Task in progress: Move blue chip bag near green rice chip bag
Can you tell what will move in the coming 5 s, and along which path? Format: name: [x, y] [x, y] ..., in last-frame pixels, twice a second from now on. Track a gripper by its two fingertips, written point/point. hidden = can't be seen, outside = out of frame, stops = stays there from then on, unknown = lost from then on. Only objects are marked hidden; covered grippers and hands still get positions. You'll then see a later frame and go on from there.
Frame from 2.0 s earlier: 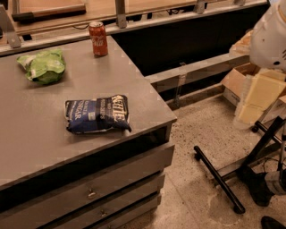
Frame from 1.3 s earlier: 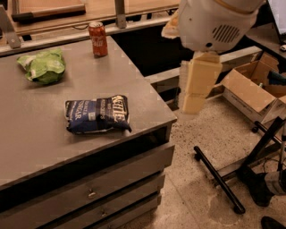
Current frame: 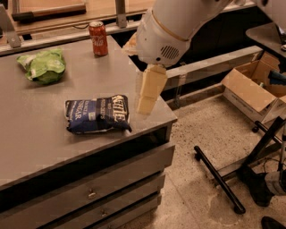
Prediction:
blue chip bag: [97, 114] [97, 114] [97, 114] [97, 114] [97, 114] [97, 115] [96, 116] [95, 117] [92, 116] [91, 111] [91, 106]
robot gripper with yellow fingers: [141, 118]/[124, 51] [131, 129]/[120, 72] [118, 140]/[109, 85] [110, 146]/[100, 92] [112, 144]/[101, 89] [115, 141]/[106, 89] [116, 141]/[108, 92] [115, 138]/[108, 97] [111, 132]/[107, 107] [109, 126]/[107, 103] [107, 120]/[107, 99]

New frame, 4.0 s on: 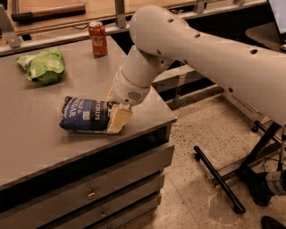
blue chip bag: [92, 116] [91, 111] [91, 106] [91, 100] [93, 90] [95, 81] [93, 74] [89, 70] [88, 70] [89, 71] [92, 74]
robot gripper with yellow fingers: [111, 132]/[107, 107] [109, 126]/[107, 103] [107, 120]/[107, 99] [106, 113]/[107, 93] [106, 104]/[107, 84] [107, 94]/[108, 75] [104, 87]/[105, 69] [100, 83]/[101, 65] [99, 83]/[100, 65] [100, 85]/[101, 63] [103, 92]/[102, 57]

